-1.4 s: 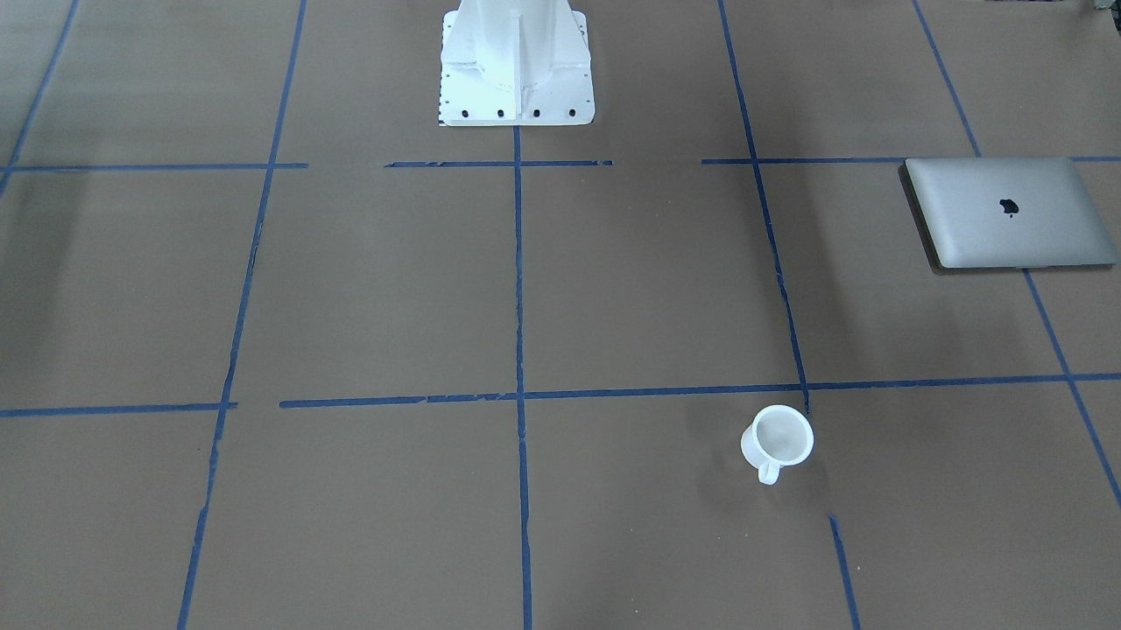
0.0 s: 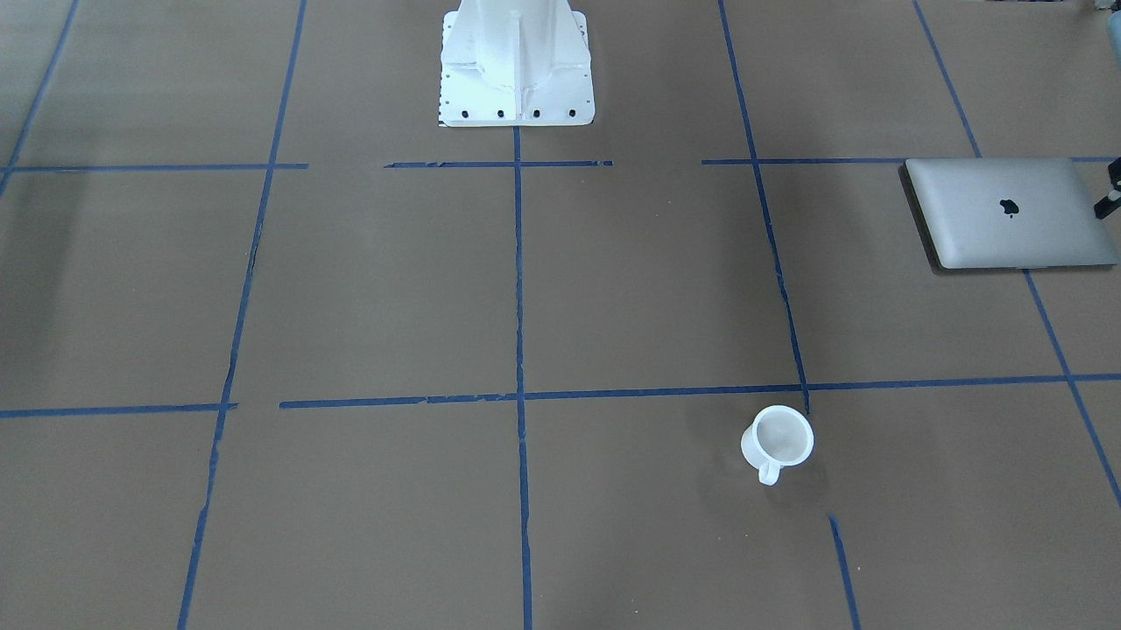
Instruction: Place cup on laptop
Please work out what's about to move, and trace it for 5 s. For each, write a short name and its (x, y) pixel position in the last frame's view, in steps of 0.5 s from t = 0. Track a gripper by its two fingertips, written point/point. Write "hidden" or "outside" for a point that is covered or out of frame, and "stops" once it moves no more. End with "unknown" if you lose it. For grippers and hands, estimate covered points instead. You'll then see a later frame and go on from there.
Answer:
white cup: (778, 441) (778, 441) (778, 441) (778, 441) (781, 439) (799, 430) (848, 407) (964, 335) (1022, 226) (1030, 211) (1038, 204)
robot's left gripper: outside/(1094, 219) (995, 370)/(923, 343) (846, 449)/(777, 425) (806, 484)/(741, 464) (792, 479)/(742, 465) (771, 470)/(760, 467) (856, 461)/(844, 460) (982, 380)/(970, 379) (1030, 258)/(1020, 257) (1040, 230)/(1031, 229) (1052, 235)/(1044, 235)

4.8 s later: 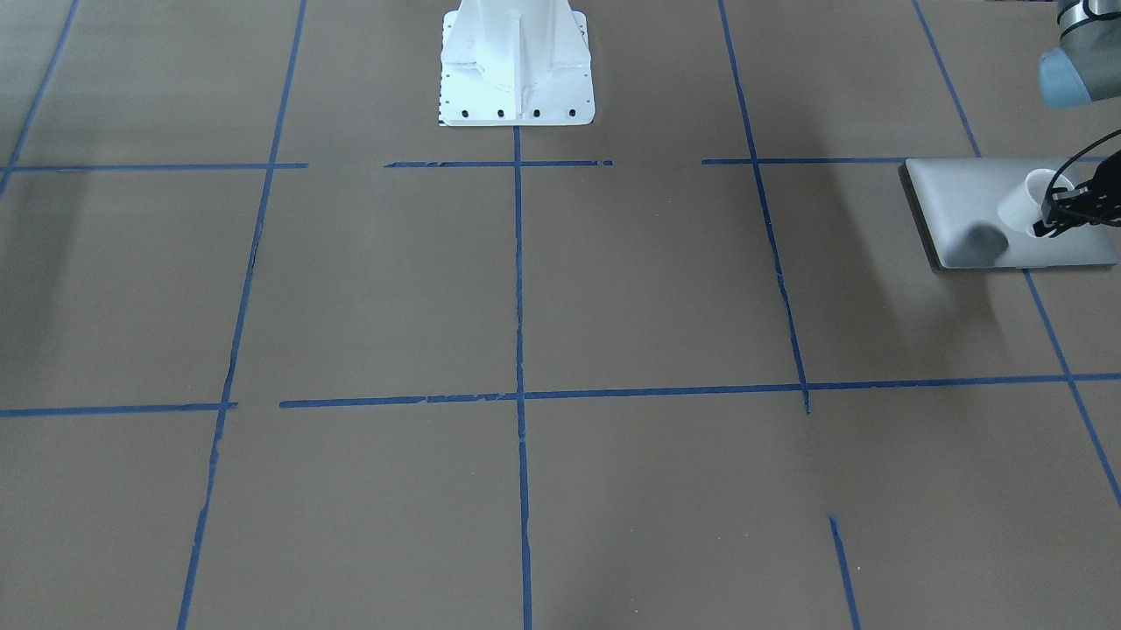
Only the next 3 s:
robot's left gripper: (1047, 236)/(1038, 236) (1053, 233)/(1043, 233) (1073, 231)/(1029, 227) outside/(1077, 202) outside stops

